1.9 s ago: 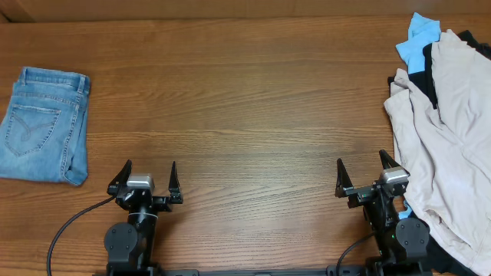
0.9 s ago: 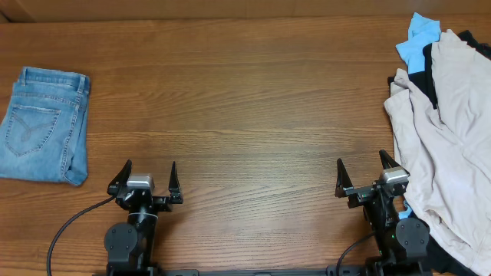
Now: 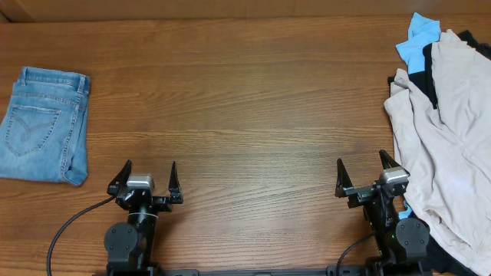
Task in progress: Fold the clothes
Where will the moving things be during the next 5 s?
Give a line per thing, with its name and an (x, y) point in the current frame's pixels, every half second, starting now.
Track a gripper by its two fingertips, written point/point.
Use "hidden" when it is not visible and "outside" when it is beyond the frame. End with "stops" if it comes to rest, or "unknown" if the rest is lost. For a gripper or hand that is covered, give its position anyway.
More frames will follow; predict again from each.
beige shorts: (450, 144) (450, 144) (450, 144) (450, 144) (450, 144) (447, 142) (442, 137) (437, 131) (381, 105) (353, 92) (351, 92)
robot's left gripper: (132, 161)/(174, 163) (132, 161)/(173, 162) (120, 159)/(164, 157) (130, 146)/(171, 142) (135, 149)/(175, 144) (139, 149)/(178, 145) (139, 148)/(178, 144) (139, 146)/(177, 142) (139, 144)/(177, 140) (143, 143)/(181, 138) (204, 134)/(238, 134)
robot's right gripper: (340, 160)/(380, 151) (342, 159)/(382, 151) (376, 141)/(423, 145) (382, 98)/(424, 107) (374, 115)/(402, 120) (383, 110)/(407, 115) (391, 110)/(405, 113) (375, 77)/(375, 77) (275, 19)/(290, 14) (287, 57)/(327, 47) (377, 64)/(421, 79)

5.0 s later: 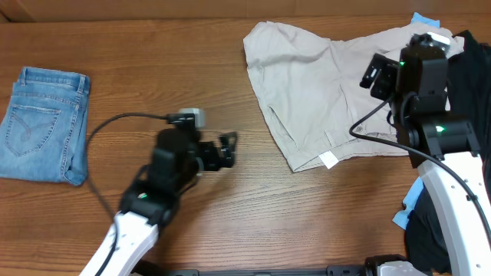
beige shorts: (351, 92) (351, 92) (351, 92) (345, 94) (307, 104) (250, 115) (250, 115) (249, 116) (242, 121) (217, 128) (209, 132)
robot's left gripper: (204, 134)/(238, 134) (265, 166)/(293, 156) (288, 162)/(314, 151) (296, 160)/(297, 159) (159, 108)/(168, 98) (174, 158)/(192, 131) (236, 203)/(263, 184) (247, 196)/(248, 195) (203, 206)/(203, 205) (140, 198)/(140, 198) (117, 186)/(122, 178)
robot's right gripper: (377, 64)/(421, 79) (378, 74)/(421, 91) (378, 76)/(421, 93) (378, 79)/(421, 95) (385, 79)/(428, 97) (385, 79)/(428, 97) (385, 79)/(428, 97) (385, 79)/(428, 97) (385, 79)/(428, 97) (381, 86)/(423, 103) (354, 97)/(393, 108)

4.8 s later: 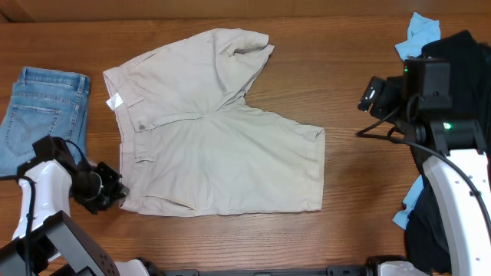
beige shorts: (209, 132) (209, 132) (209, 132) (209, 132) (209, 132) (209, 132) (209, 134) (209, 141) (208, 149) (208, 154) (208, 154)
robot's left gripper: (125, 194)/(128, 190) (121, 160)/(130, 150) (191, 136)/(206, 133) (198, 178)/(214, 176) (197, 197)/(211, 196) (202, 125)/(221, 124) (205, 147)/(220, 147) (200, 175)/(212, 176) (193, 119)/(216, 119) (183, 113)/(205, 110) (185, 120)/(206, 117)
robot's right gripper: (368, 92)/(409, 107) (341, 100)/(379, 108) (338, 102)/(375, 109) (338, 103)/(375, 109) (338, 102)/(375, 108) (338, 100)/(375, 106) (338, 100)/(375, 106) (334, 98)/(371, 102) (292, 75)/(321, 70) (268, 73)/(294, 64) (264, 76)/(283, 69)

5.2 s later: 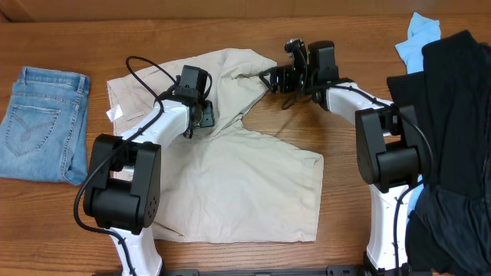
beige shorts: (208, 154) (208, 154) (209, 152) (210, 152) (210, 152) (210, 152) (216, 150) (226, 148) stops
robot's left gripper: (185, 120)/(207, 117) (185, 120)/(207, 117) (185, 121)/(207, 117) (186, 122)/(207, 119) (186, 123)/(207, 120) (186, 123)/(207, 120) (186, 123)/(207, 120) (189, 123)/(211, 120) (177, 113)/(203, 111) (139, 135)/(174, 126) (137, 179)/(169, 162)
robot's right gripper: (261, 75)/(280, 71) (261, 71)/(277, 68) (264, 63)/(266, 63) (294, 15)/(315, 16) (289, 70)/(314, 74) (270, 82)/(292, 83) (297, 99)/(298, 100) (319, 112)/(322, 113) (341, 92)/(359, 98) (363, 92)/(385, 99) (352, 141)/(376, 148)

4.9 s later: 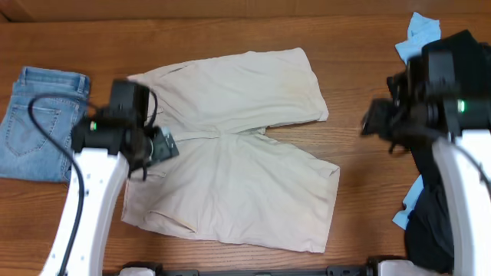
robot's left gripper: (137, 165)/(169, 150) (140, 222)/(168, 199) (140, 236)/(160, 209) (124, 238)/(139, 208) (128, 230)/(141, 207) (137, 211)/(138, 210) (135, 193)/(136, 191) stops
robot's right gripper: (361, 125)/(384, 132) (330, 175)/(354, 183) (327, 174)/(355, 182) (327, 173)/(355, 182) (327, 174)/(355, 182) (324, 183)/(361, 197) (310, 226)/(343, 244) (305, 250)/(325, 265) (310, 251)/(323, 262) (310, 249)/(324, 263) (311, 249)/(318, 256)

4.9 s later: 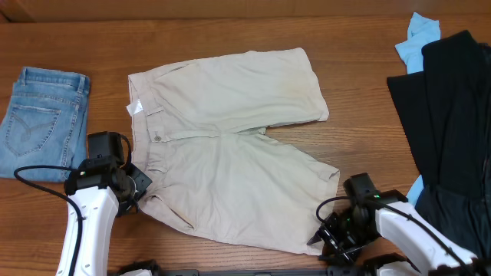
beige shorts: (233, 147) (232, 143) (232, 126) (236, 107) (239, 92) (235, 94) (234, 95) (233, 96) (233, 96) (232, 100) (230, 107)
robot's left gripper: (135, 194)/(137, 193) (135, 194)/(137, 192) (125, 162)/(127, 160) (118, 114)/(120, 113) (127, 100)/(128, 99) (126, 89)/(131, 82) (124, 103)/(144, 77) (131, 103)/(152, 79) (140, 103)/(167, 85) (146, 115)/(174, 101) (147, 137)/(173, 122)
robot's right gripper: (310, 246)/(321, 259) (319, 250)/(319, 250) (333, 141)/(333, 141) (335, 69)/(335, 69) (325, 47)/(325, 47) (319, 53)/(319, 53) (319, 51)/(319, 51) (305, 44)/(330, 45) (314, 95)/(345, 100) (303, 116)/(324, 121) (324, 138)/(324, 138)

